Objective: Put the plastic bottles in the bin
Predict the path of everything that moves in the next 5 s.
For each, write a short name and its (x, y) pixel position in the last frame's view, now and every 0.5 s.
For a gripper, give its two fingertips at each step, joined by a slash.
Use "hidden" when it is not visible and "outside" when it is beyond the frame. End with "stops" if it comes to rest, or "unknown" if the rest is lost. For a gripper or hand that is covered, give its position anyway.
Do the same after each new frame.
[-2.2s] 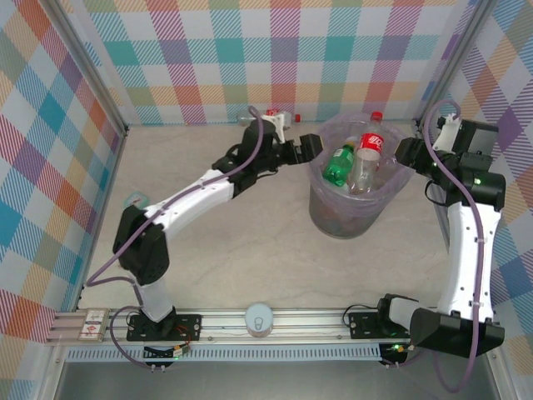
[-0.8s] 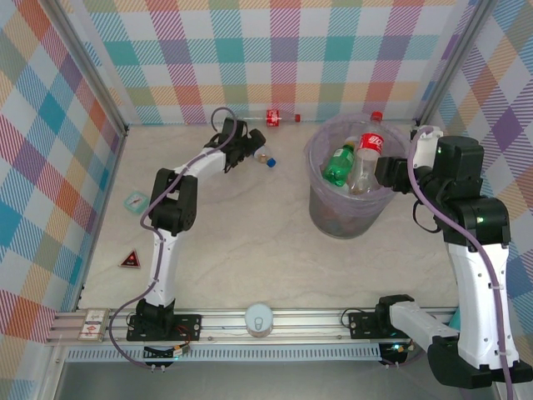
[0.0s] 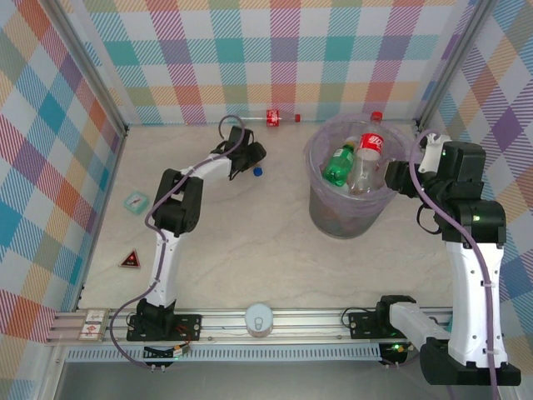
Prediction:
clear bottle with blue cap: (252, 156) (281, 148) (311, 139) (335, 132) (344, 129) (341, 135) (342, 134) (343, 141) (343, 145) stops
green bottle: (339, 165) (339, 165) (339, 165) (339, 165) (339, 165) (341, 167) (341, 167) (347, 168) stops
robot's left gripper: (250, 158)/(262, 151) (261, 117)/(278, 117) (316, 117)/(330, 128) (331, 128)/(343, 140) (340, 125)/(351, 137) (335, 122)/(359, 145) (340, 116)/(355, 126) (346, 130)/(356, 136) (327, 114)/(351, 123) (255, 93)/(274, 80) (254, 118)/(267, 102)
robot's right gripper: (397, 169)/(420, 172) (394, 171)/(415, 174) (391, 175)/(411, 178) stops

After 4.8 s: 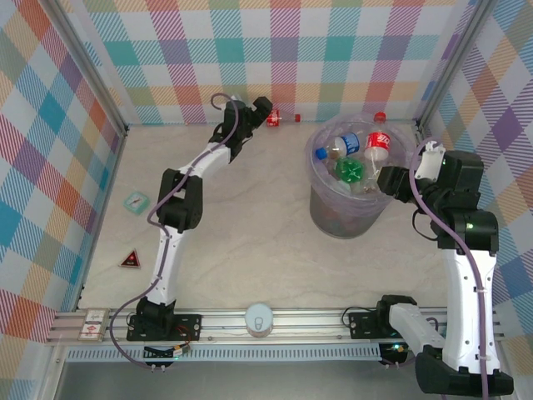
clear bottle with red label: (266, 118) (266, 118) (266, 118) (266, 118) (265, 118) (261, 118) (260, 118) (260, 119) (260, 119) (261, 121) (262, 132)
robot's left gripper: (253, 116)/(269, 101) (253, 123)/(265, 105) (251, 130)/(258, 111) (250, 126)/(251, 110) (248, 123)/(248, 116) (241, 127)/(241, 122) (225, 131)/(228, 120) (228, 124)/(235, 106) (231, 122)/(237, 109) (233, 122)/(236, 114) (235, 126)/(239, 120)
robot's right gripper: (387, 172)/(407, 176) (389, 178)/(409, 182) (387, 181)/(407, 185) (386, 183)/(406, 187) (388, 184)/(408, 189) (389, 184)/(409, 189) (390, 185)/(410, 190) (391, 186)/(411, 191) (392, 188)/(412, 193) (395, 188)/(415, 193) (397, 188)/(417, 194)

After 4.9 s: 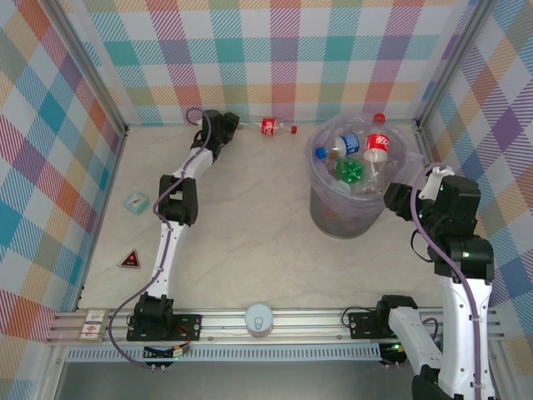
clear bottle with blue cap: (342, 146) (342, 146) (342, 146) (342, 146) (342, 146) (342, 146) (342, 146) (342, 146) (342, 146) (342, 147) (325, 146)
clear bottle with red label: (262, 126) (258, 157) (219, 197) (181, 238) (182, 238) (182, 238) (182, 239) (188, 231) (207, 205) (226, 180) (227, 170)
green bottle: (350, 170) (350, 170) (350, 170) (350, 170) (350, 170) (350, 170) (350, 170) (347, 169) (339, 165) (331, 162) (309, 161)
clear Coca-Cola bottle: (375, 155) (375, 155) (375, 155) (375, 155) (375, 155) (375, 155) (375, 155) (373, 155) (368, 156) (363, 157) (343, 159)
bin with purple liner: (355, 176) (355, 176) (355, 176) (355, 176) (355, 176) (355, 176) (355, 176) (355, 176) (355, 176) (355, 176) (338, 176)
robot's left gripper: (235, 124)/(238, 117) (228, 151)/(232, 145) (205, 175)/(223, 166) (168, 180)/(199, 174) (152, 237)/(183, 225) (168, 245)/(192, 227) (170, 249)/(191, 232) (173, 242)/(186, 233) (172, 220)/(184, 212) (212, 171)/(226, 169) (230, 173)/(243, 174)
robot's right gripper: (396, 188)/(416, 194) (398, 190)/(419, 195) (398, 190)/(419, 196) (396, 190)/(417, 194) (387, 178)/(408, 182) (399, 173)/(421, 178) (415, 157)/(434, 166) (405, 154)/(413, 159) (391, 156)/(396, 158) (405, 155)/(420, 160) (394, 154)/(412, 163)

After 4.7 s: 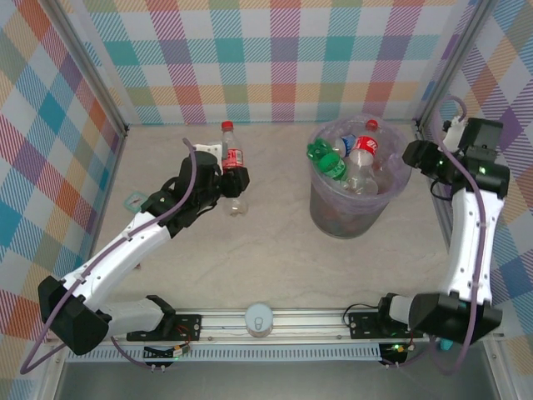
clear bottle with blue cap: (341, 147) (314, 146) (292, 146) (291, 146) hidden hidden hidden hidden (291, 146) stops
clear bottle with red label: (233, 170) (222, 170) (214, 164) (233, 139) (289, 131) (303, 128) (313, 124) (323, 119) (337, 121) (348, 135) (338, 134)
green bottle: (328, 161) (296, 161) (269, 161) (268, 160) (268, 160) (268, 160) (268, 160) (268, 160) (268, 160) (268, 158) (269, 156)
clear Coca-Cola bottle: (361, 157) (330, 159) (305, 161) (304, 162) (304, 162) (304, 162) (304, 162) (304, 162) (304, 162) (303, 160) (301, 158)
bin with purple liner: (355, 176) (327, 177) (304, 178) stops
robot's left gripper: (230, 170)/(244, 170) (221, 172)/(235, 174) (203, 165)/(218, 167) (226, 140)/(240, 146) (299, 138)/(310, 148) (302, 131)/(314, 140) (307, 131)/(319, 140) (302, 123)/(323, 137) (244, 118)/(275, 128) (237, 153)/(267, 157) (248, 159)/(276, 160)
robot's right gripper: (411, 155)/(430, 163) (383, 155)/(398, 163) (343, 167)/(354, 171) (367, 169)/(386, 177) (331, 126)/(352, 127) (308, 119)/(324, 120) (307, 105)/(320, 107) (312, 101)/(321, 103) (348, 98)/(361, 99) (352, 118)/(366, 116) (343, 110)/(357, 104)

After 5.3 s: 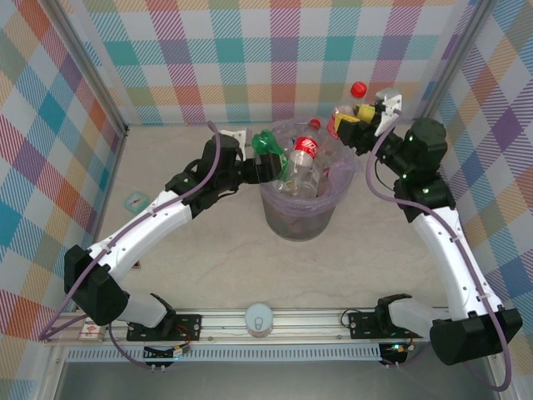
clear bottle with red label: (337, 133) (337, 147) (333, 141) (325, 146) (323, 156) (322, 162) stops
robot's left gripper: (249, 159)/(276, 160) (251, 161)/(277, 161) (251, 160)/(277, 160) (251, 160)/(277, 160) (251, 161)/(277, 160) (251, 161)/(277, 160) (251, 162)/(277, 161) (250, 162)/(276, 162) (246, 158)/(274, 161) (164, 171)/(198, 166) (158, 202)/(189, 198)
robot's right gripper: (340, 114)/(354, 108) (341, 135)/(354, 128) (329, 118)/(344, 106) (317, 134)/(329, 122) (318, 150)/(332, 139) (323, 126)/(347, 109) (302, 127)/(312, 121) (307, 129)/(318, 124) (359, 99)/(381, 100) (390, 166)/(417, 181) (371, 200)/(398, 209)

